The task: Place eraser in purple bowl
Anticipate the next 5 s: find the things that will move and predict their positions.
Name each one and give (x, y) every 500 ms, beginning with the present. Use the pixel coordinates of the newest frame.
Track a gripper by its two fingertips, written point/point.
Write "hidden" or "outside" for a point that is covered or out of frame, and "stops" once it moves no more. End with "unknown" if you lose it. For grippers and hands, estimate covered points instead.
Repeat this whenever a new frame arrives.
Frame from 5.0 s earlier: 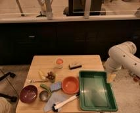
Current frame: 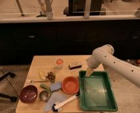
robot's right gripper: (86, 76)/(85, 61) (85, 74)/(84, 60) (83, 74)/(84, 60) (82, 73)/(83, 60) (82, 73)/(83, 60) (81, 72)/(83, 60) (81, 72)/(83, 60) (80, 72)/(83, 60) (80, 71)/(82, 59) (80, 70)/(80, 57) (78, 68)/(76, 56)

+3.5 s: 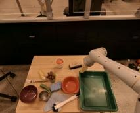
robot's right gripper: (80, 72)/(83, 60) (80, 71)/(82, 59) (80, 70)/(80, 57) (78, 68)/(76, 56) (76, 67)/(72, 56) (76, 67)/(72, 56) (78, 68)/(73, 57) (78, 70)/(74, 60) (78, 71)/(74, 61) (78, 71)/(74, 63) (77, 68)/(76, 65)

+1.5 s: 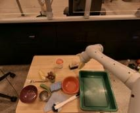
black and white eraser: (75, 66) (75, 66) (75, 66) (74, 66) (74, 66) (74, 66) (74, 66) (73, 66) stops
robot's right gripper: (78, 68)/(76, 56) (76, 67)/(72, 56) (76, 67)/(72, 56) (78, 68)/(73, 57) (78, 70)/(74, 60) (78, 71)/(74, 61) (78, 71)/(74, 63) (77, 68)/(76, 65) (77, 67)/(76, 66) (76, 66)/(76, 66) (75, 66)/(74, 65)

